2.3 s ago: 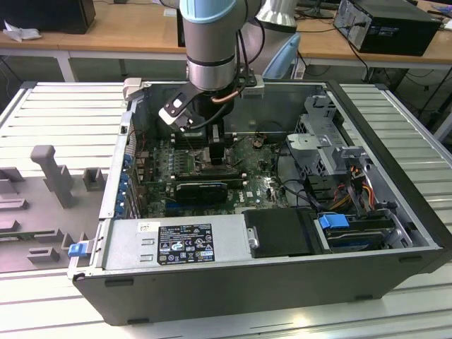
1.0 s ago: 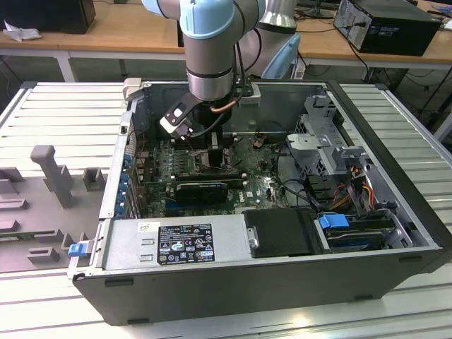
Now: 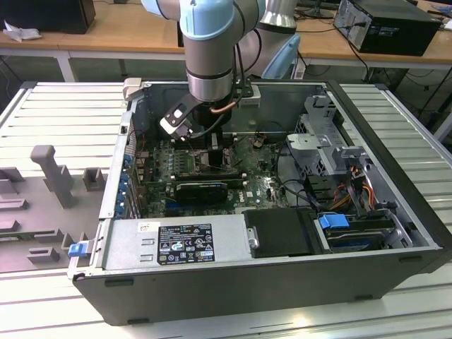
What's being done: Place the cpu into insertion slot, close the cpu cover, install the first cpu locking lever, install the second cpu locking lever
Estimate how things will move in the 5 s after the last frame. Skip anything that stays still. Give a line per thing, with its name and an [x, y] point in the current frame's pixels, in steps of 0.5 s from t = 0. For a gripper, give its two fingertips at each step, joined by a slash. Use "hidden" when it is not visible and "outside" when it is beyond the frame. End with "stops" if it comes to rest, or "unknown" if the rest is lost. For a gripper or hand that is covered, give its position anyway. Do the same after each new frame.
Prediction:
gripper: [215, 178]/[213, 161] [215, 175]/[213, 158] [215, 169]/[214, 163] [214, 166]/[214, 165] [214, 165]/[214, 165] [214, 165]/[214, 165] [214, 165]/[214, 165] [214, 163]/[214, 162] stops

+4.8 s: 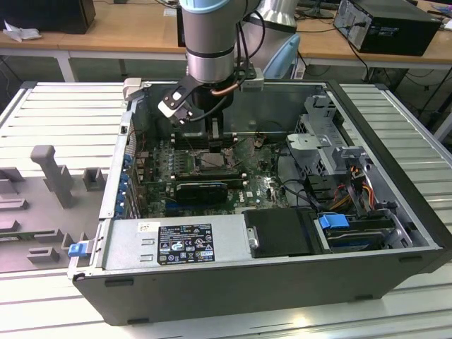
gripper: [215, 159]/[215, 159] [219, 160]/[219, 160] [220, 160]/[220, 160] [225, 156]/[225, 156] [229, 151]/[229, 151] [243, 150]/[243, 150] [258, 150]/[257, 150] [263, 151]/[263, 151] [261, 155]/[261, 155] [256, 155]/[256, 155] [254, 155]/[254, 155]

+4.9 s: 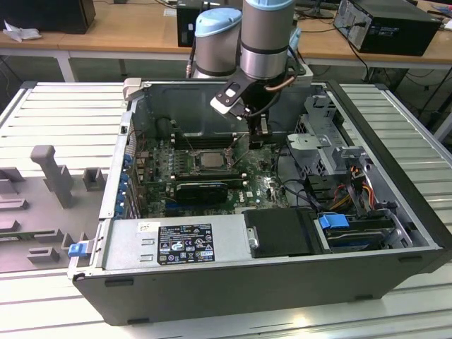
metal CPU socket cover: [239, 149] [238, 149] [236, 148] [234, 148] [233, 147] [232, 147] [231, 147] [229, 147] [222, 152] [213, 159] [213, 159]
gripper: [254, 155]/[254, 155] [253, 155]/[253, 155] [251, 155]/[251, 155] [249, 155]/[249, 155] [246, 156]/[246, 155] [244, 156]/[243, 155] [241, 156]/[241, 156] [238, 156]/[238, 156] [235, 156]/[235, 156] [233, 156]/[233, 156] [232, 156]/[232, 156]

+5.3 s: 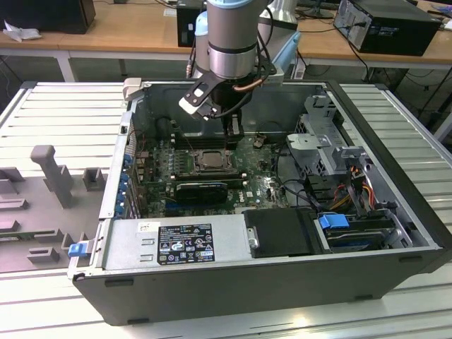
gripper: [230, 156]/[230, 156] [222, 158]/[222, 158] [218, 160]/[218, 160] [215, 161]/[215, 161] [212, 161]/[212, 161] [210, 161]/[210, 161] stops

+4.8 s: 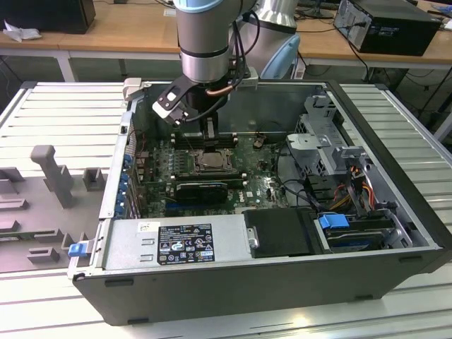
gripper: [209, 159]/[209, 159] [209, 157]/[209, 157] [209, 151]/[209, 151] [210, 147]/[210, 147] [210, 141]/[210, 140] [210, 137]/[210, 137] stops

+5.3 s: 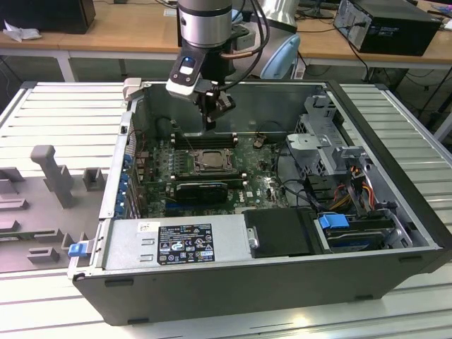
gripper: [208, 137]/[208, 136] [208, 136]/[208, 136] [208, 136]/[207, 136] [207, 136]/[207, 136] [206, 136]/[206, 136] [205, 136]/[205, 136] [204, 136]/[204, 136] [203, 139]/[202, 139] [200, 140]/[200, 140] [188, 141]/[188, 141] [179, 143]/[179, 143]

